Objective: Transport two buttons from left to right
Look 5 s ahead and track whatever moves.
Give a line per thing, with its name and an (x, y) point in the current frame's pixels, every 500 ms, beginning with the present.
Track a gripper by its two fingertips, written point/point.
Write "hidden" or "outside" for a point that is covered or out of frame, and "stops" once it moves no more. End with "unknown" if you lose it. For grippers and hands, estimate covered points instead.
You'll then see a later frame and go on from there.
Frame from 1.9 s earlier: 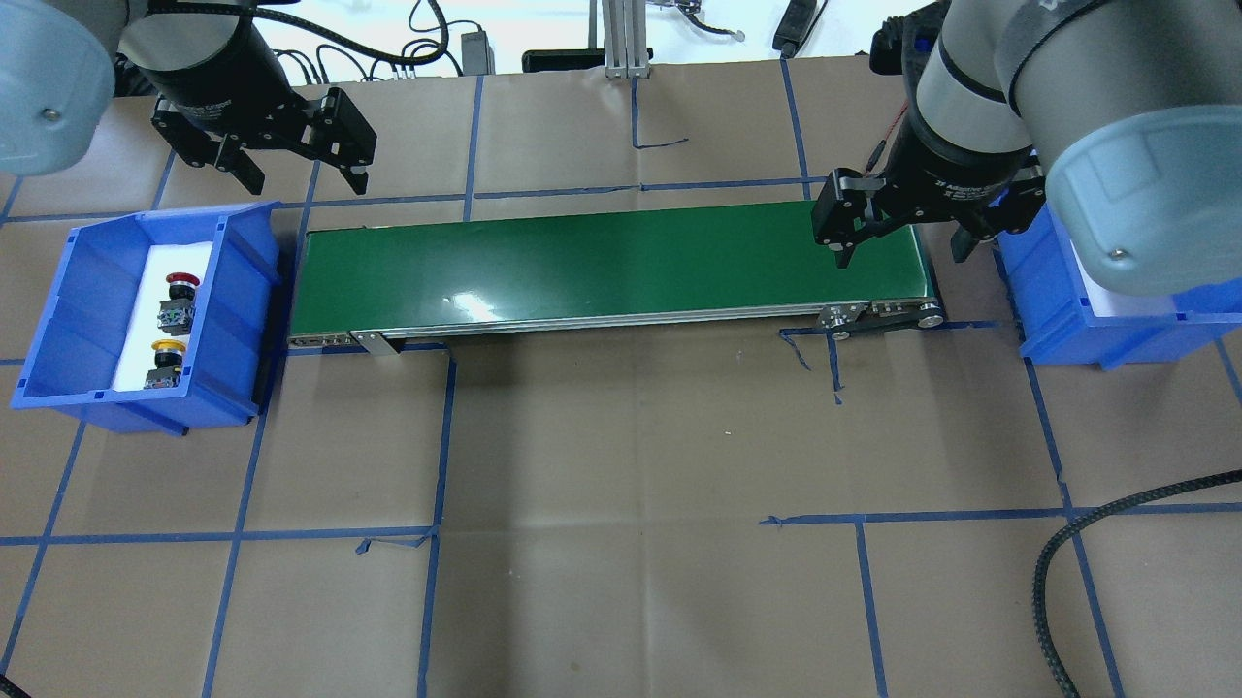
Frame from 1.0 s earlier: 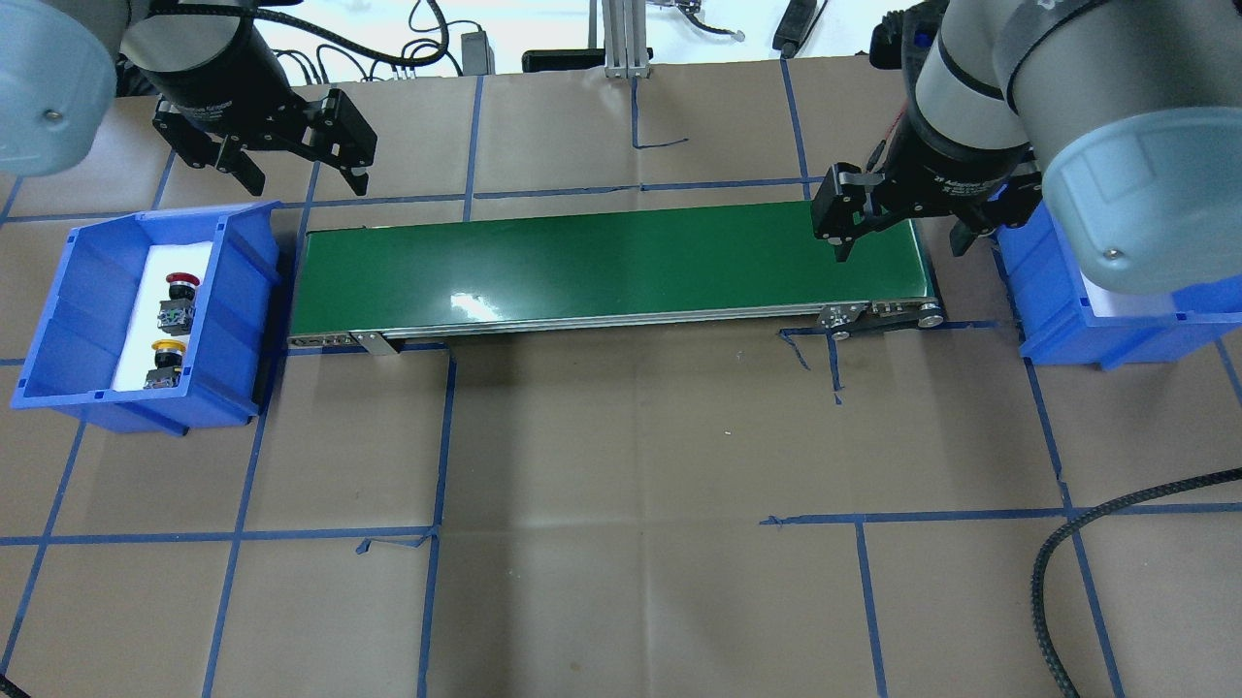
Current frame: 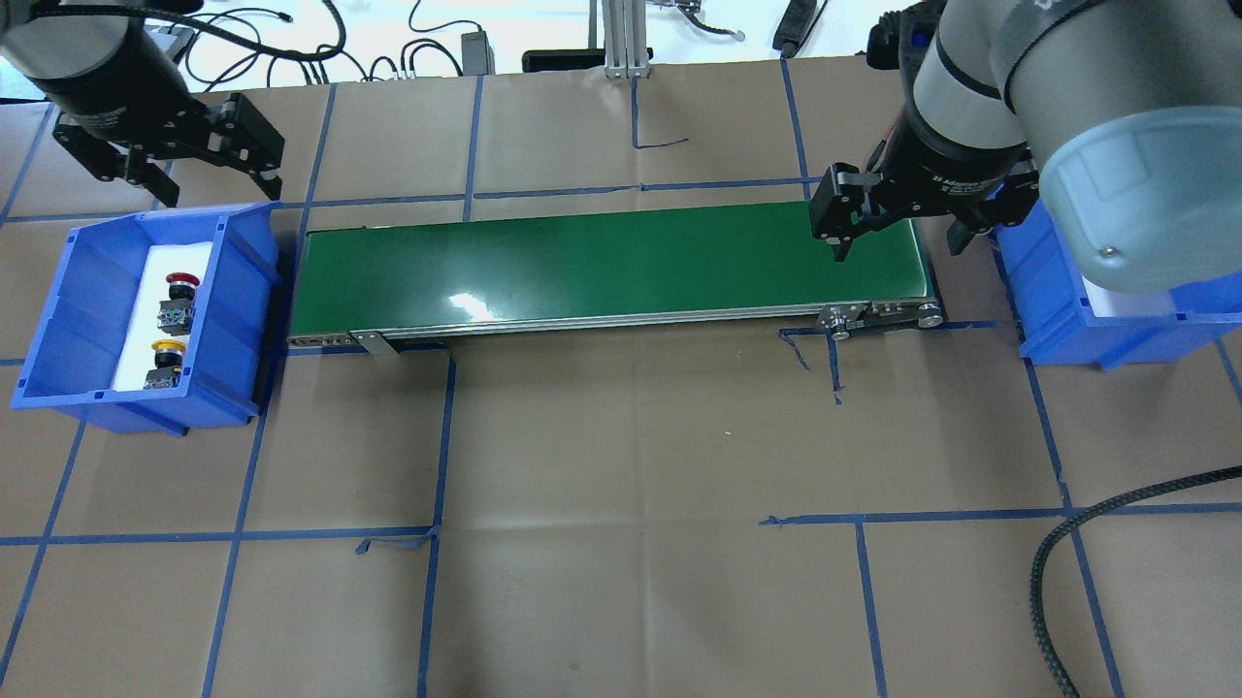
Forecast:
robot's left gripper: (184, 200)/(279, 193) (25, 234)/(118, 225) outside/(9, 273) outside/(22, 274) outside/(74, 276) (47, 300)/(120, 299) (83, 320)/(152, 319) (117, 347)/(184, 345) (138, 368)/(204, 364) (145, 373)/(204, 369) (159, 370)/(187, 368)

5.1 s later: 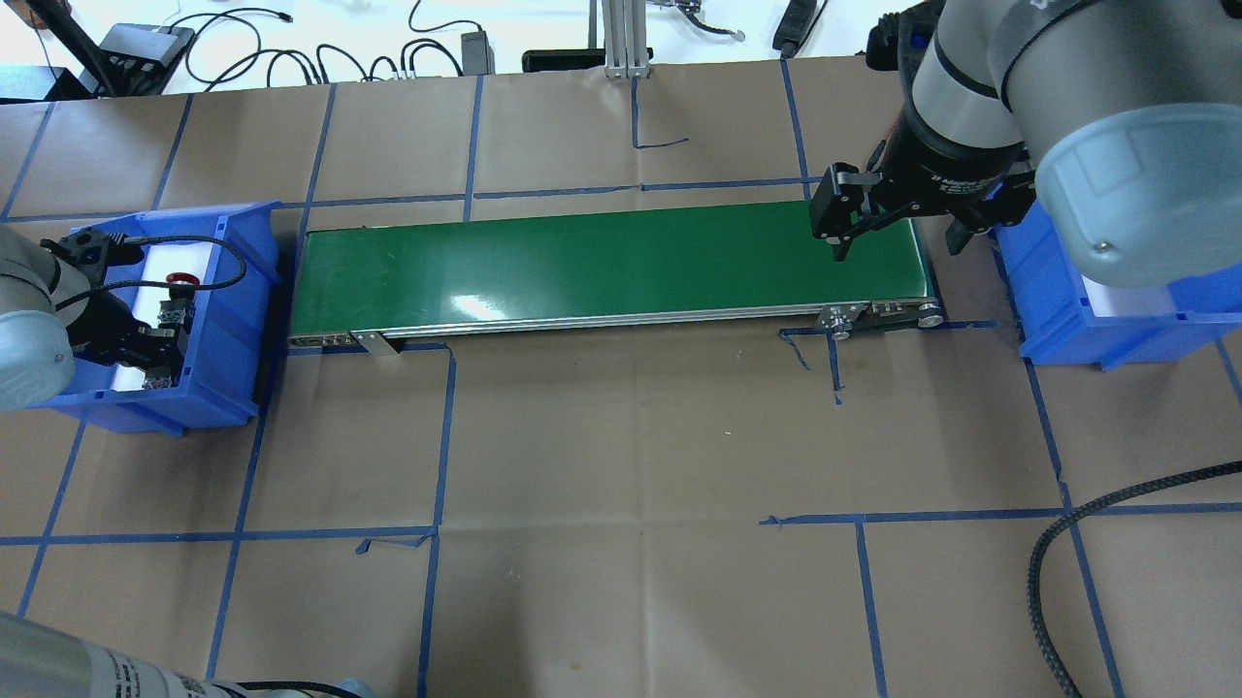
yellow-capped push button: (165, 363) (150, 358) (87, 321) (53, 276) (112, 231) (260, 218) (336, 248) (356, 268) (365, 273) (384, 273) (397, 273)
robot's left gripper: (157, 369)/(186, 367) (140, 357)/(169, 355) (70, 311)/(103, 309) (11, 262)/(46, 260) (103, 225)/(137, 223) (249, 213)/(282, 212) (324, 242)/(354, 241) (345, 267)/(374, 268) (332, 265)/(383, 266) (298, 229)/(369, 230) (250, 200)/(329, 200)

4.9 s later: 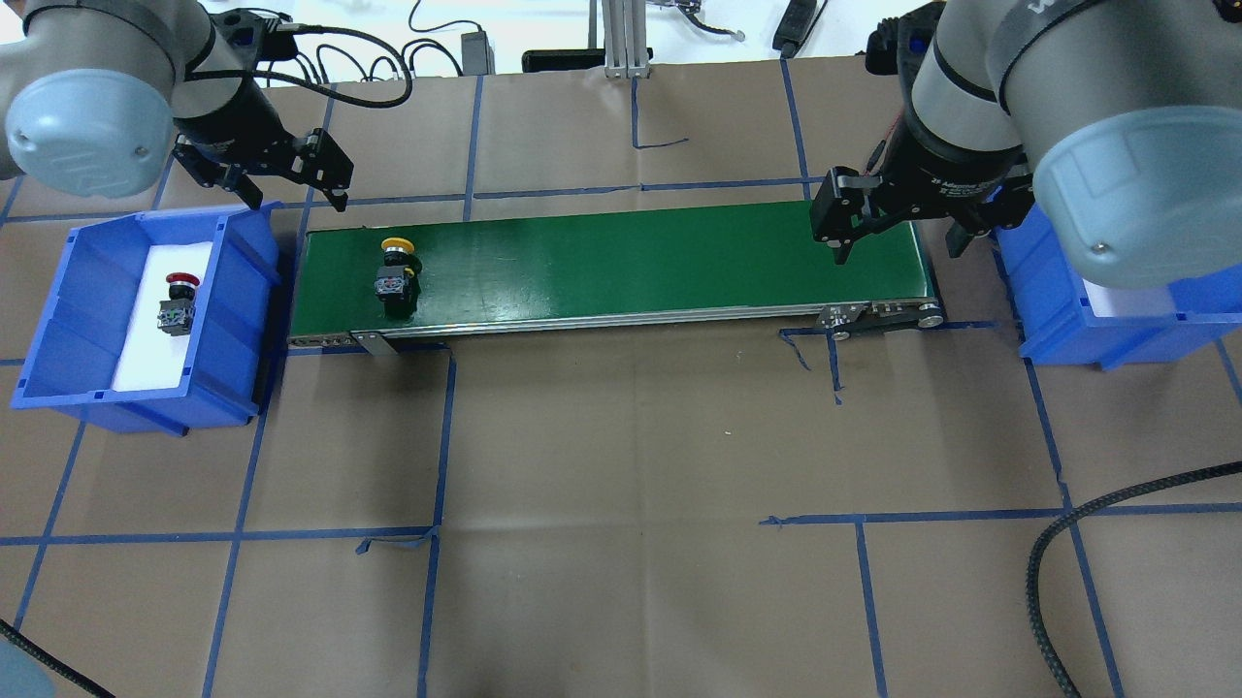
yellow-capped push button: (396, 273) (410, 271) (431, 270) (444, 269) (465, 268) (475, 268) (494, 266) (511, 265) (528, 263) (546, 262) (561, 262)
red-capped push button: (178, 304) (178, 304) (178, 304) (178, 304) (178, 304) (178, 304) (178, 304) (170, 298) (139, 278) (74, 236) (128, 222)
robot's left gripper: (254, 201)/(333, 202) (174, 203)/(254, 201) (73, 234)/(150, 231) (70, 259)/(143, 257) (116, 287)/(184, 285) (142, 302)/(207, 300) (150, 303)/(207, 302) (162, 303)/(192, 302) (130, 282)/(161, 281) (64, 240)/(100, 239) (114, 222)/(149, 220)

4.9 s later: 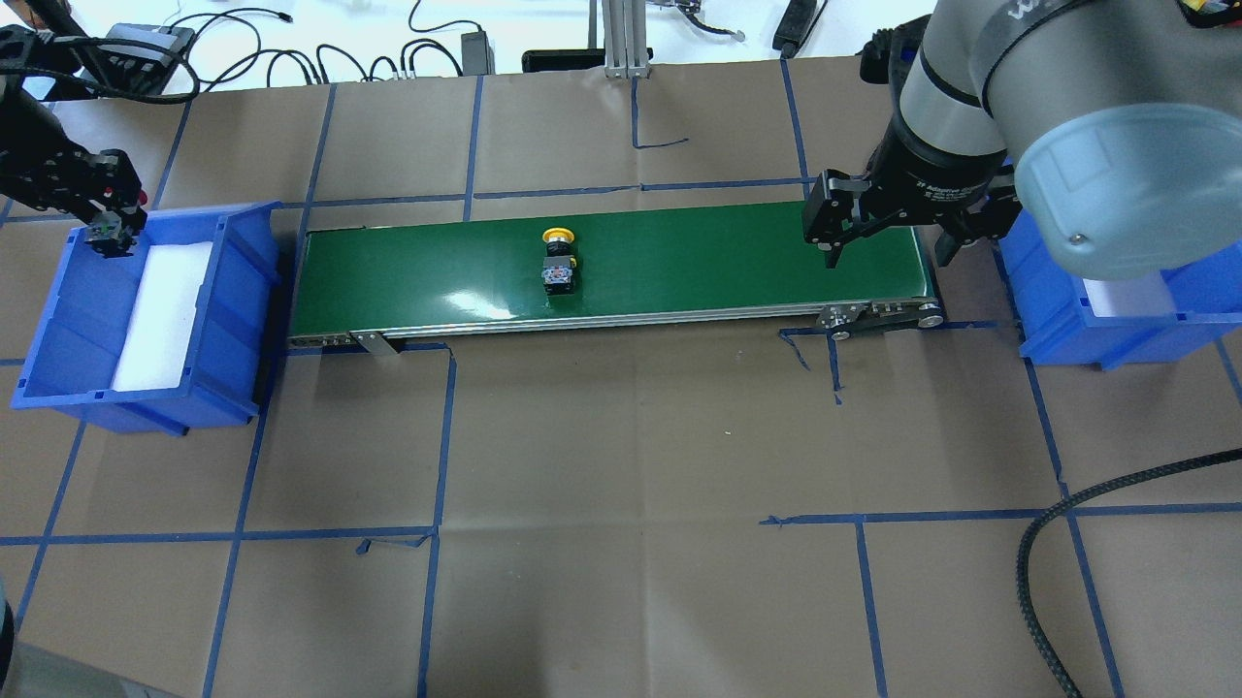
yellow-capped push button: (559, 262) (574, 260) (591, 259) (609, 258) (627, 257) (639, 256) (657, 255) (674, 254) (689, 254) (711, 252) (725, 251)
red-capped push button: (115, 223) (232, 217) (305, 225) (331, 249) (347, 265) (359, 271) (381, 273) (399, 271) (412, 271) (433, 269) (447, 269)
robot's left gripper: (101, 224)/(137, 223) (226, 211)/(261, 209) (308, 237)/(341, 235) (332, 264)/(363, 263) (336, 270)/(366, 270) (309, 252)/(372, 250) (270, 226)/(347, 222) (262, 242)/(352, 236) stops

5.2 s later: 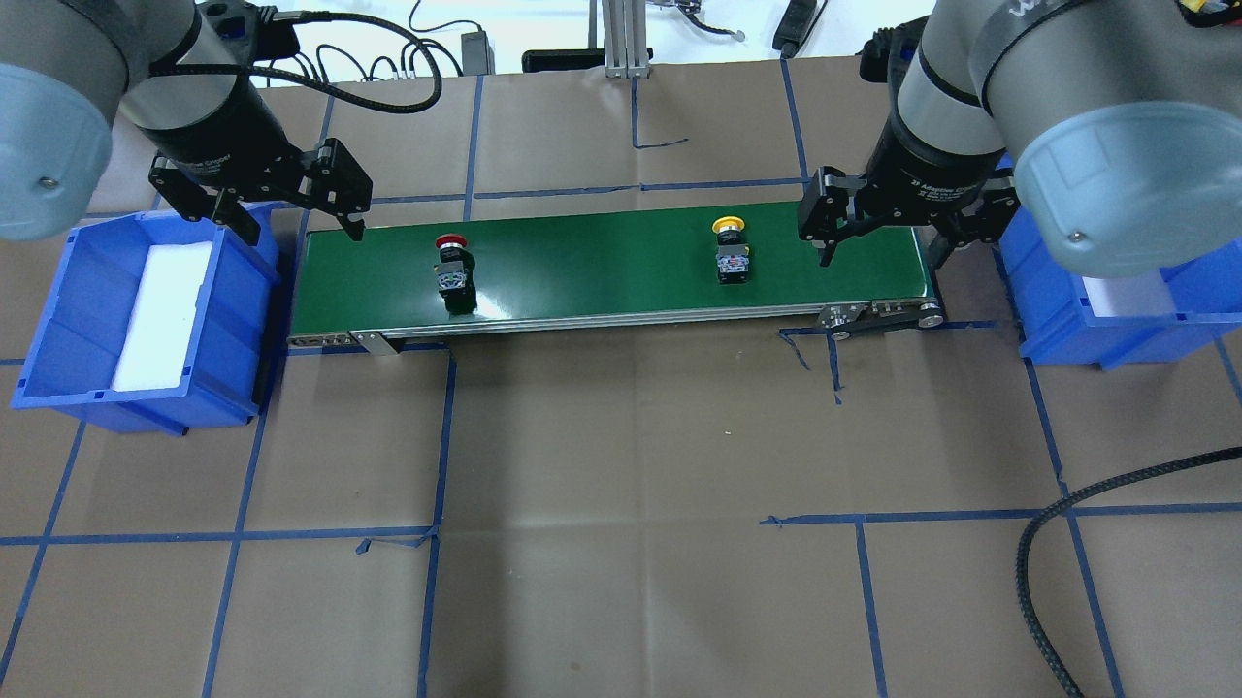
yellow-capped push button: (732, 250) (756, 249) (774, 248) (791, 247) (809, 243) (828, 236) (846, 229) (1005, 189) (1182, 155) (1182, 201) (1147, 248)
red-capped push button: (454, 269) (477, 268) (495, 266) (512, 265) (529, 263) (546, 263) (564, 262) (581, 261) (598, 259) (607, 258) (627, 256)
robot's right gripper: (827, 256)/(928, 259) (817, 242)/(915, 246) (788, 207)/(873, 211) (796, 186)/(873, 192) (787, 211)/(858, 216) (792, 242)/(844, 245) (818, 245)/(849, 247) (963, 158)/(998, 161) (1170, 163)/(1208, 161) (1147, 233)/(1182, 232) (1109, 273)/(1142, 273)

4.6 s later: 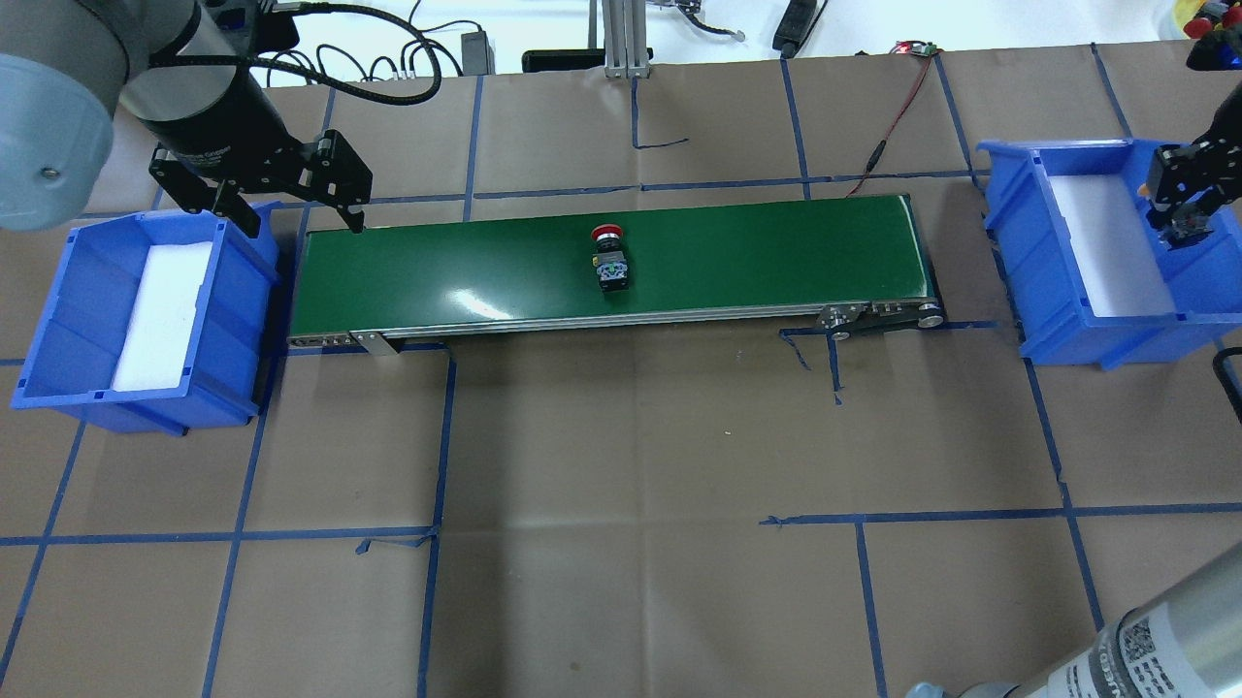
yellow-capped push button: (1176, 215) (1135, 262) (1113, 281) stops
red-capped push button: (609, 258) (634, 255) (655, 254) (673, 253) (690, 252) (707, 251) (725, 250) (739, 249) (756, 248) (774, 247) (791, 246)
robot's right gripper: (1133, 247)/(1168, 246) (1102, 282)/(1134, 283) (1097, 276)/(1132, 277) (1092, 251)/(1168, 252) (1093, 163)/(1178, 155) (945, 116)/(1030, 110) (820, 139)/(901, 141) (794, 157)/(874, 158) (772, 199)/(847, 203) (767, 212)/(839, 217) (764, 238)/(835, 242)

